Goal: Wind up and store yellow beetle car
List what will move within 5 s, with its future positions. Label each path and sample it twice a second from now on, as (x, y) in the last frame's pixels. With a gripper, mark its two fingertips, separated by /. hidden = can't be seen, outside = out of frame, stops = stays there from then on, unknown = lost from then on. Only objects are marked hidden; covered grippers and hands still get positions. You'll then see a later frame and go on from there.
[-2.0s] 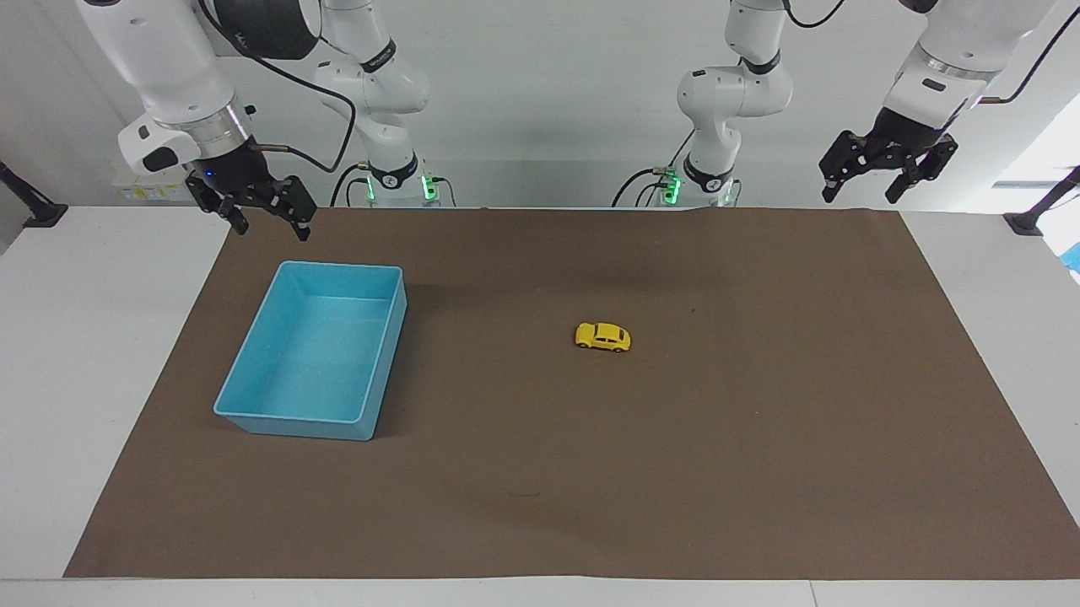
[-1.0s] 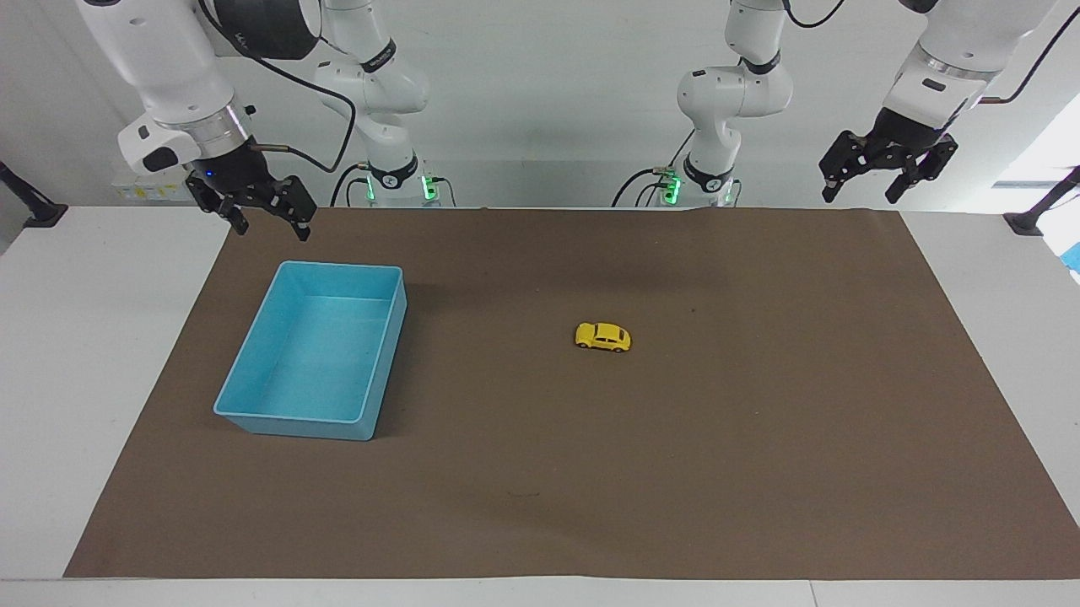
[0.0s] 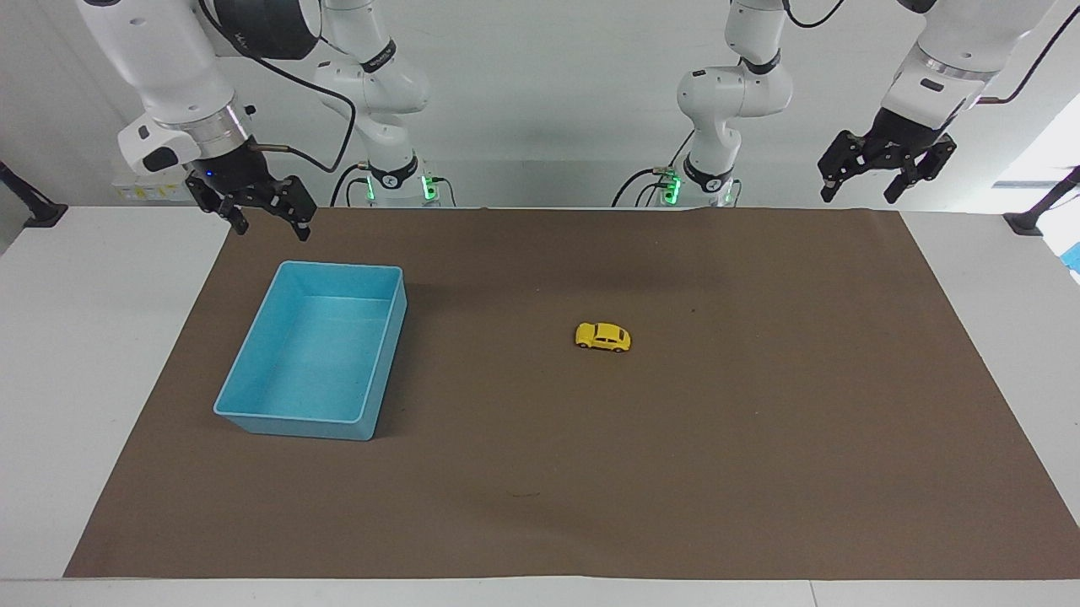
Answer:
robot's left gripper: (828, 197)/(887, 197) (819, 190)/(874, 185) (820, 197)/(863, 177) (824, 203)/(848, 170) (793, 232)/(801, 193) (731, 273)/(730, 234) (681, 315)/(676, 275) (632, 341)/(627, 301) (622, 343)/(618, 304) (613, 341)/(609, 303) (604, 346)/(602, 308)

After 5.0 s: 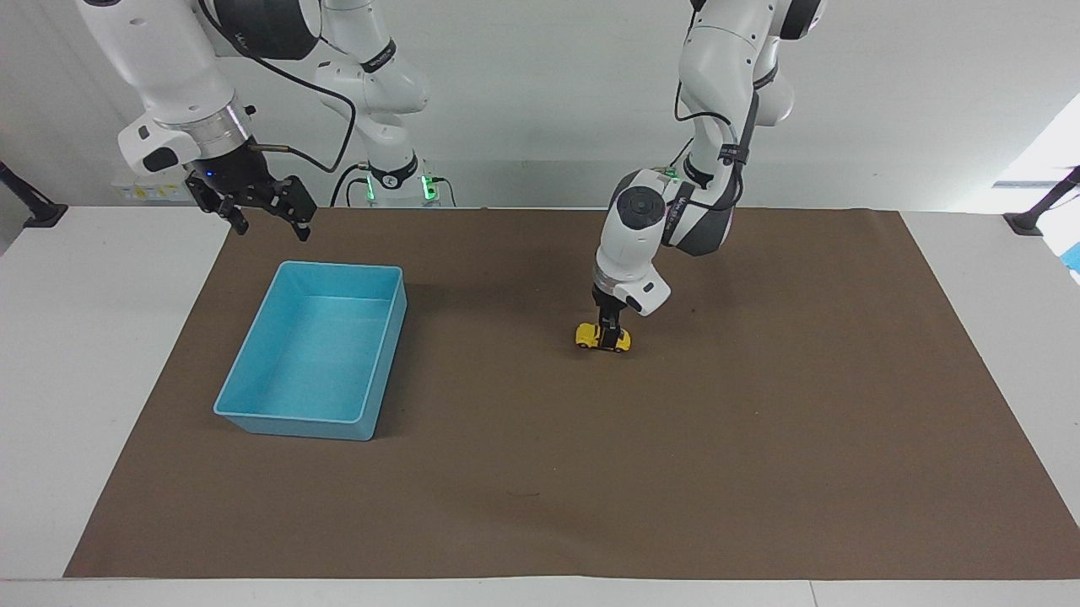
yellow beetle toy car: (602, 337) (602, 337) (603, 337) (618, 339) (638, 341) (651, 342) (639, 342) (583, 339) (431, 329) stops
robot's left gripper: (604, 346)/(602, 308) (607, 348)/(605, 311) (607, 343)/(606, 326) (614, 345)/(613, 327) (648, 351)/(645, 333) (659, 352)/(657, 334) (672, 365)/(666, 330) (676, 369)/(668, 329) (679, 376)/(669, 336) (679, 379)/(676, 339) (685, 383)/(694, 345)
robot's right gripper: (245, 230)/(303, 236) (245, 230)/(303, 236) (245, 230)/(303, 236) (245, 230)/(303, 236) (245, 230)/(303, 236) (245, 230)/(303, 236) (245, 230)/(303, 236) (249, 230)/(307, 237) (262, 234)/(317, 244) (298, 249)/(338, 274) (341, 259)/(362, 295)

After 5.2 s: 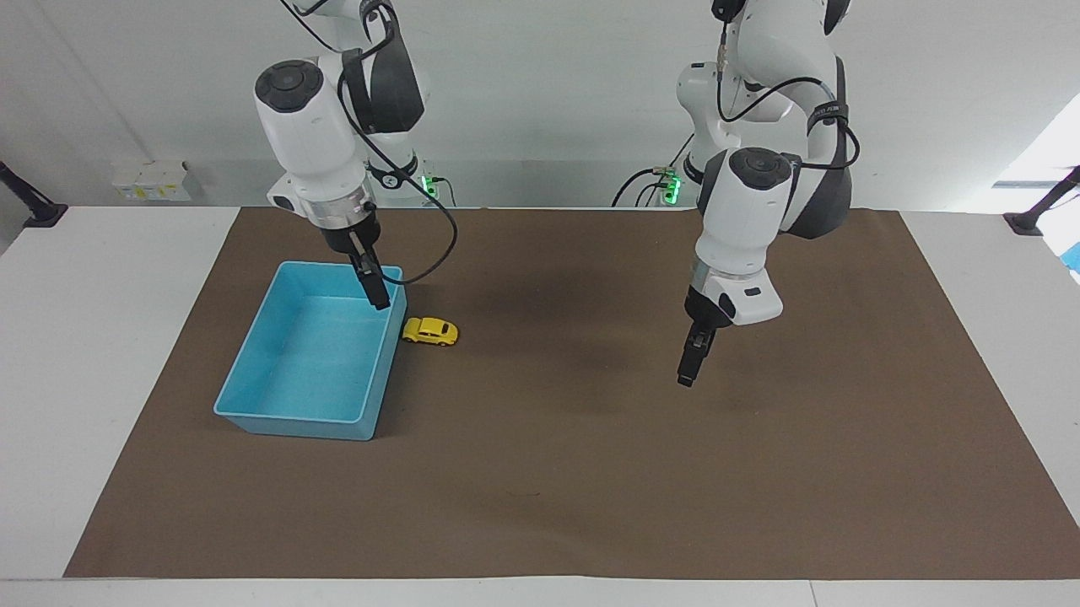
yellow beetle toy car: (430, 330) (430, 330) (430, 330) (430, 330) (430, 330) (428, 327) (433, 318) (439, 308) (396, 306) (336, 309) (307, 315)
robot's left gripper: (687, 383)/(700, 346) (712, 360)/(740, 331) (735, 336)/(777, 316) (746, 317)/(798, 306) (785, 281)/(841, 273) (835, 236)/(892, 232) (828, 203)/(885, 202) stops
robot's right gripper: (366, 265)/(381, 304) (394, 286)/(399, 326) (421, 298)/(416, 339) (434, 311)/(429, 350) (438, 307)/(438, 342) (437, 318)/(437, 337) (452, 311)/(453, 331) (451, 294)/(458, 315) (410, 289)/(426, 305) (337, 291)/(361, 301) (298, 299)/(325, 304)

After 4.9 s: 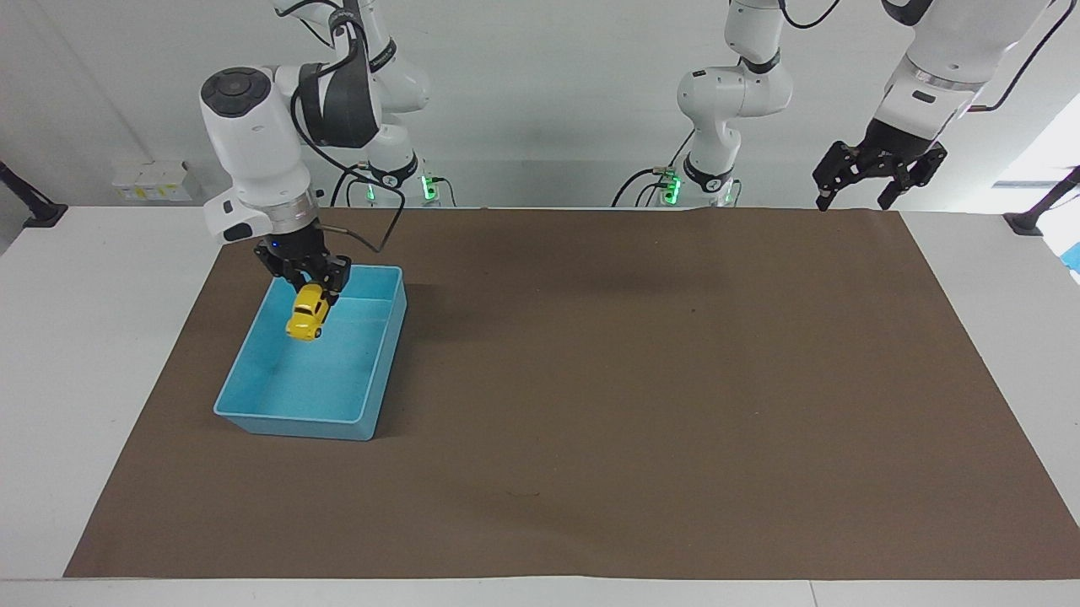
yellow beetle toy car: (309, 312) (305, 323) (317, 342) (331, 357) stops
robot's right gripper: (299, 295)/(326, 301) (293, 313)/(320, 316) (309, 332)/(334, 334) (323, 348)/(347, 349) (305, 343)/(350, 346) (261, 321)/(311, 326) (226, 278)/(280, 286) (242, 222)/(297, 232) (235, 196)/(292, 207) stops

